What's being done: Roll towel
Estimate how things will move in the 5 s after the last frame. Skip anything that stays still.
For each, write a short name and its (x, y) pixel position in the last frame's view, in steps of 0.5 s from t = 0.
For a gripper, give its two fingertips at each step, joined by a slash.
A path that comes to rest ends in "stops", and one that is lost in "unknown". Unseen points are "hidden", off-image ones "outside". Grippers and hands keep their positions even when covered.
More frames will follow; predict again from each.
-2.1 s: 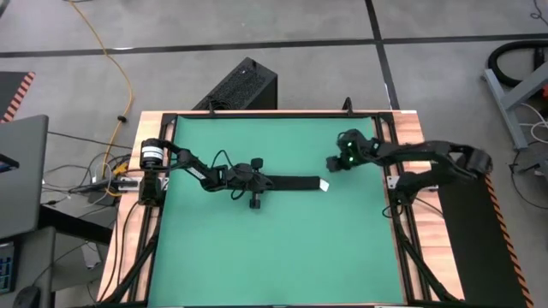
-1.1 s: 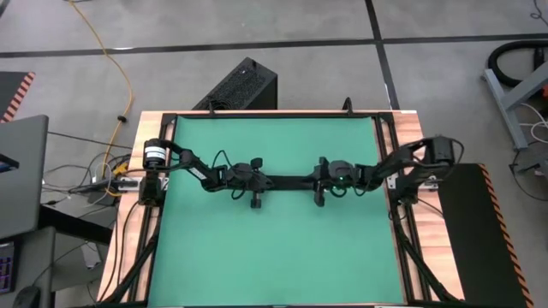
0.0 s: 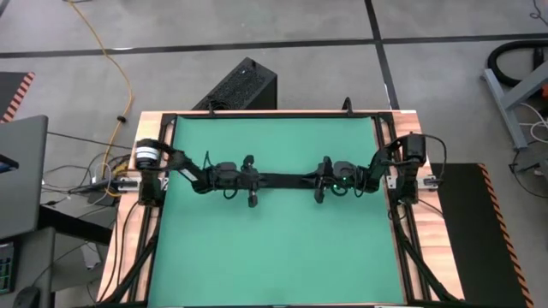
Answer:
robot's left gripper: (273, 180)/(273, 180) (271, 179)/(271, 179) (272, 177)/(272, 177) (274, 171)/(274, 171) (257, 165)/(257, 165) (235, 162)/(235, 162) (231, 164)/(231, 164) (227, 163)/(227, 163) (212, 162)/(212, 162) (214, 164)/(214, 164) (214, 166)/(214, 166)
robot's right gripper: (304, 183)/(305, 179) (304, 184)/(305, 181) (301, 181)/(303, 177) (301, 175)/(303, 171) (319, 160)/(320, 156) (346, 159)/(347, 155) (344, 162)/(345, 158) (345, 160)/(346, 156) stops

